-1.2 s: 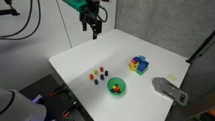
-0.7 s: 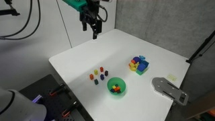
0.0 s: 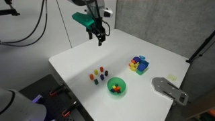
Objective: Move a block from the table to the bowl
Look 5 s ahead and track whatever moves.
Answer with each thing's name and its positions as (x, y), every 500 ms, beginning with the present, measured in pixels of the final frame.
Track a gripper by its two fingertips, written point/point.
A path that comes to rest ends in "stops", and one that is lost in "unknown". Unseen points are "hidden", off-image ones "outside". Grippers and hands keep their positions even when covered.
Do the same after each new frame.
small dark brown block: (106, 72) (106, 72) (106, 72) (106, 72) (106, 72) (106, 72) (106, 72) (108, 72) (112, 71) (117, 76) (115, 82)
gripper: (99, 46)/(91, 40) (104, 55)/(96, 50) (107, 62)/(99, 57) (109, 68)/(102, 63) (110, 72)/(103, 68) (110, 75)/(103, 71) (109, 75)/(105, 73) (109, 75)/(107, 74) (113, 72)/(111, 71) (119, 77)/(117, 76) (120, 83)/(116, 80)

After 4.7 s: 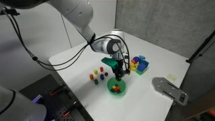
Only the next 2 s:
small dark brown block: (118, 79) (113, 84) stops
gripper: (120, 81)/(117, 79) (120, 82)/(113, 78) (113, 71)/(105, 65) (109, 55)/(100, 48) (107, 38)/(97, 32)

